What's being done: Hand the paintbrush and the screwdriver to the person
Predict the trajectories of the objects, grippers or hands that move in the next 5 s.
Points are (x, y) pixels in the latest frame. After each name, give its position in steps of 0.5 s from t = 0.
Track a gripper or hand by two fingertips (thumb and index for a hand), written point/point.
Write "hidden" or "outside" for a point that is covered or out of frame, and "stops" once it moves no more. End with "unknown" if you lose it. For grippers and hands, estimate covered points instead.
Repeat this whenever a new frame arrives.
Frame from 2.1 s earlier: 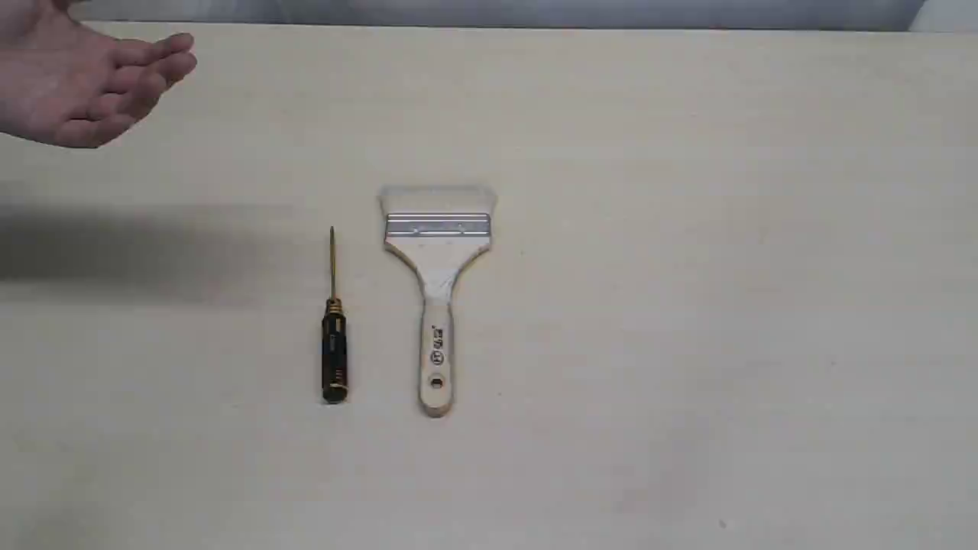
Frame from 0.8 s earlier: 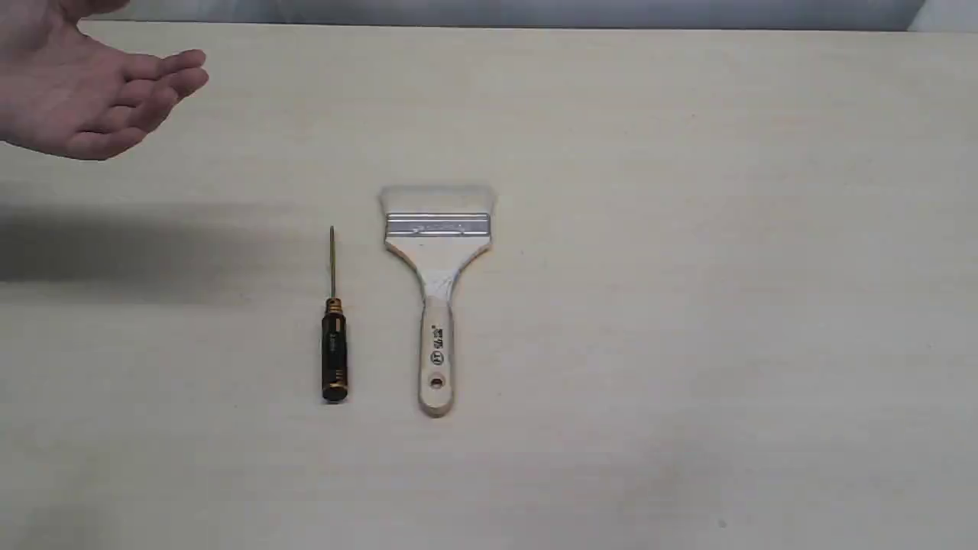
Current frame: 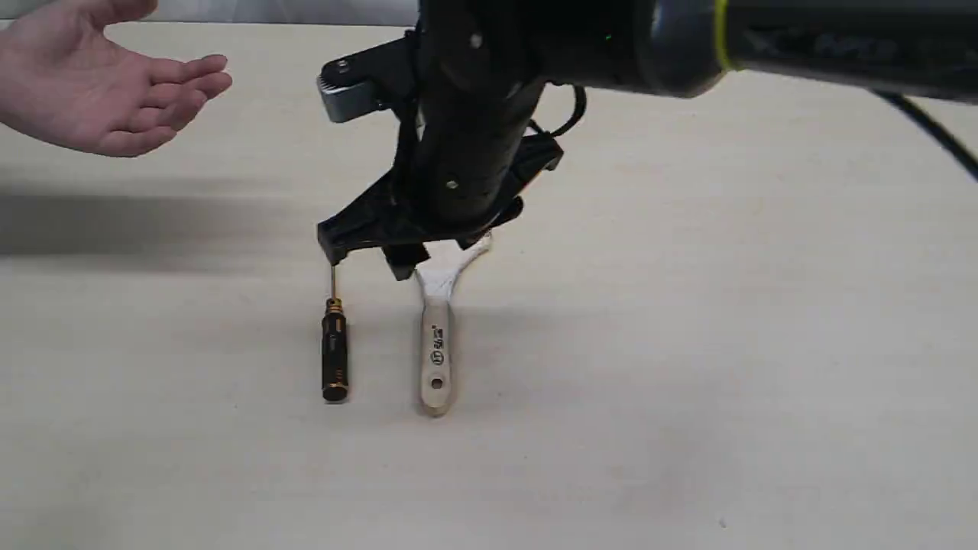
wide wooden paintbrush: (437, 287) (435, 283) (430, 276) (425, 275) (292, 89) (129, 89) (83, 174) hidden hidden hidden hidden
black and gold screwdriver: (335, 324) (335, 324) (335, 324) (335, 324) (335, 324) (335, 324) (335, 324) (335, 324) (335, 324) (332, 324) (310, 309)
human hand: (153, 5)/(225, 61) (154, 9)/(224, 68) (157, 14)/(226, 75) (159, 26)/(226, 89) (166, 61)/(229, 124) (204, 56)/(278, 105) (197, 107)/(258, 165) outside outside outside (199, 83)/(255, 148)
robot's right gripper: (395, 271)/(459, 243) (402, 317)/(463, 296) (400, 301)/(460, 289) (417, 291)/(452, 282) (272, 48)/(320, 45) (125, 131)/(170, 114) (170, 51)/(231, 24) (356, 96)/(419, 63) (310, 203)/(381, 171) (316, 312)/(380, 285) (297, 354)/(340, 336)

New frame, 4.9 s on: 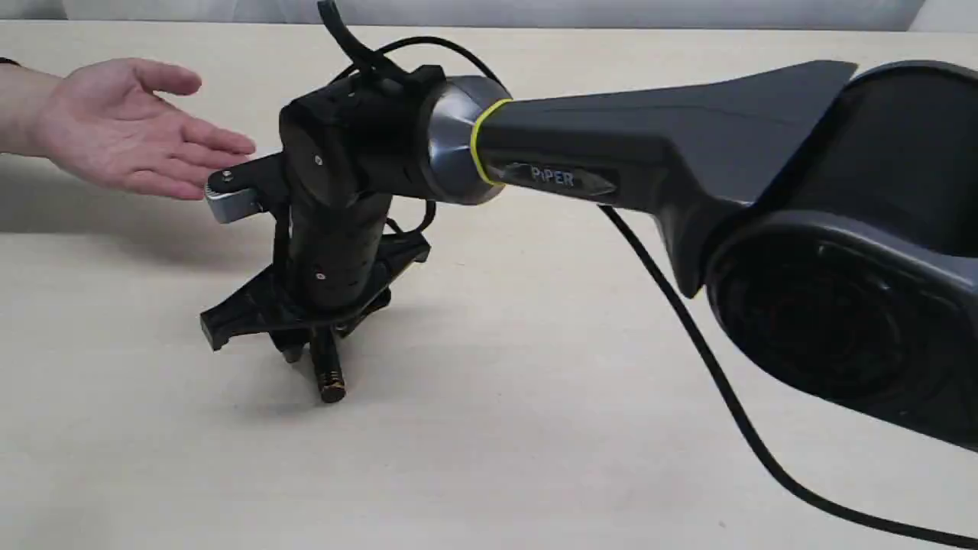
black and gold screwdriver: (321, 322) (267, 254) (213, 185) (159, 116) hidden hidden hidden hidden hidden hidden hidden
human hand: (199, 82)/(254, 147) (201, 86)/(262, 155) (204, 89)/(271, 163) (206, 92)/(280, 171) outside outside outside outside outside outside outside
robot's right gripper: (292, 355)/(344, 332) (327, 363)/(349, 350) (111, 221)/(144, 201) (154, 146)/(186, 126) outside outside outside outside outside outside outside

